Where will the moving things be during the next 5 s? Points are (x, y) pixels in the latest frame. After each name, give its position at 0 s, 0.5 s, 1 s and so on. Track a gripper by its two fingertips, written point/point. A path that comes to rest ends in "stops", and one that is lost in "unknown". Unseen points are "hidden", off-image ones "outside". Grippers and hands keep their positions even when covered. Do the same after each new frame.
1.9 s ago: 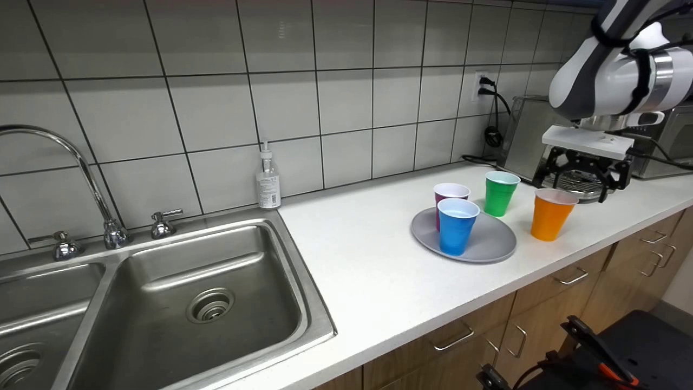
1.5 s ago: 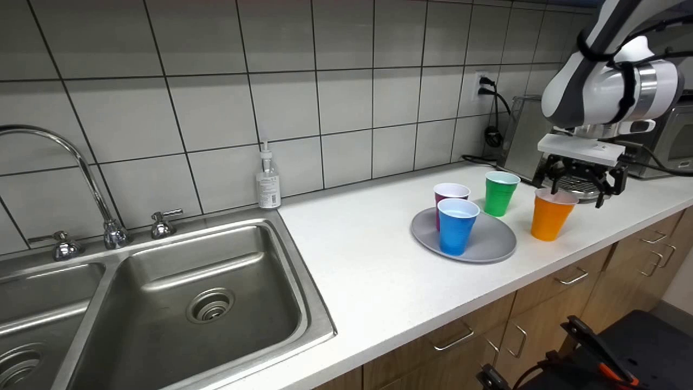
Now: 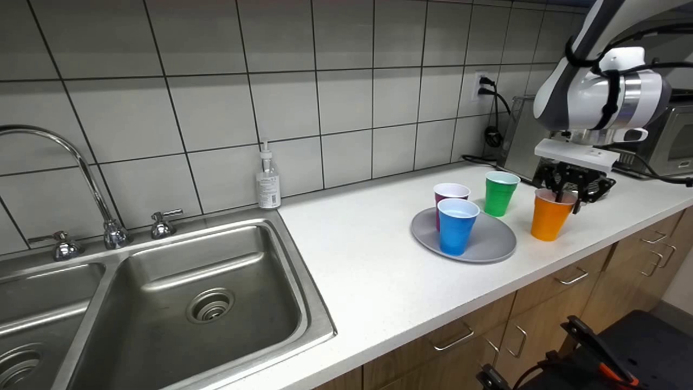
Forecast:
orange plastic cup: (552, 215) (549, 213) (549, 207) (547, 200) (537, 203) (524, 209) (515, 214) (511, 215) (507, 217) (504, 218) (500, 219)
gripper: (576, 212)/(558, 206) (569, 210)/(567, 209) (569, 204)/(567, 203) (569, 195)/(568, 194) (564, 197)/(562, 197) (547, 204)/(545, 203) (537, 210)/(535, 209) (532, 210)/(530, 209) (529, 212)/(527, 211) (525, 212)/(523, 212) (521, 213)/(519, 213)

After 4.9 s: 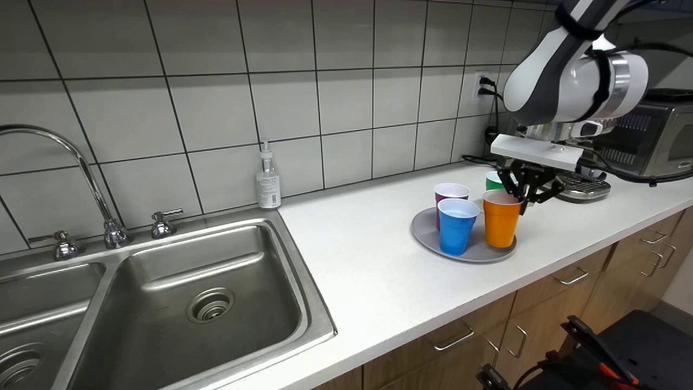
gripper: (522, 213)/(520, 213) (517, 215)/(515, 215) (514, 219)/(512, 218) (512, 219)/(510, 218) (511, 218)/(509, 217) (510, 218)/(508, 217) (509, 217)/(506, 216) (520, 226)/(497, 217) (530, 223)/(492, 209) (538, 212)/(500, 198) (551, 193)/(511, 180)

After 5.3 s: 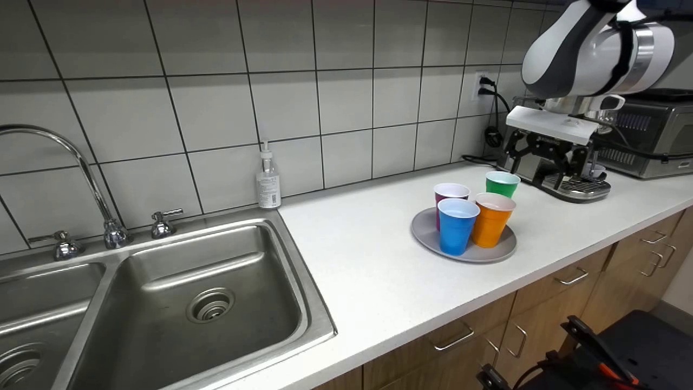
gripper: (556, 187)/(515, 174) (568, 170)/(527, 159) (562, 164)/(523, 156) (552, 168)/(516, 161) (549, 174)/(513, 169) (546, 180)/(511, 175) (545, 184)/(511, 180) (538, 188)/(514, 185) (528, 188)/(523, 188) (523, 182)/(521, 182) (524, 180)/(522, 180)

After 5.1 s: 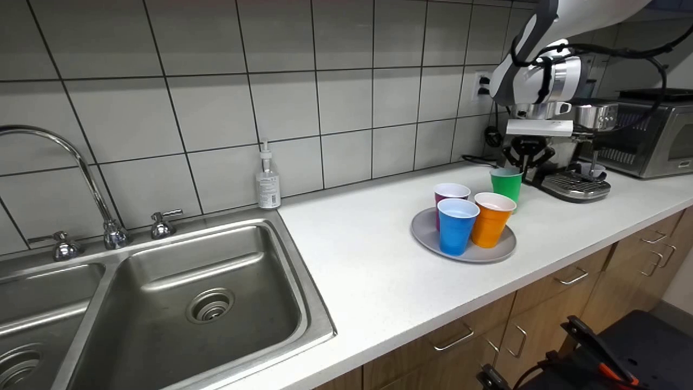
green plastic cup: (505, 188) (505, 185) (505, 183) (502, 184) (494, 187) (487, 189) (482, 191) (482, 191) (482, 194) stops
gripper: (524, 179)/(522, 179) (523, 175)/(521, 175) (523, 173)/(522, 173) (521, 173)/(519, 173) (513, 176)/(511, 176) (503, 178)/(501, 178) (499, 181)/(497, 181) stops

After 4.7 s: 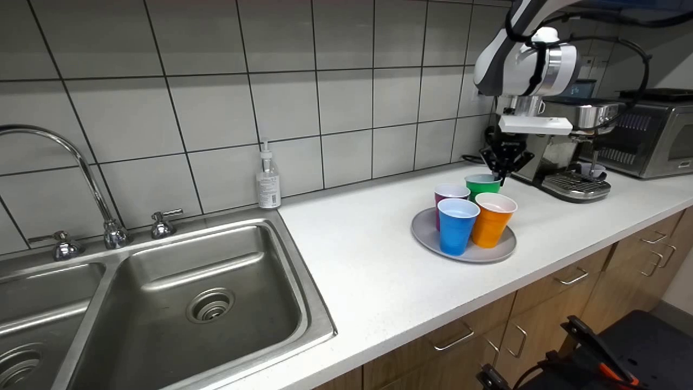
gripper: (500, 186)/(498, 185) (502, 186)/(500, 186) (503, 187)/(501, 187) (502, 189)/(500, 189) (499, 189)/(498, 189) (499, 190)/(497, 190) (505, 190)/(491, 190) (515, 185)/(484, 185) (520, 176)/(487, 175) (526, 165)/(493, 164) (536, 156)/(500, 155)

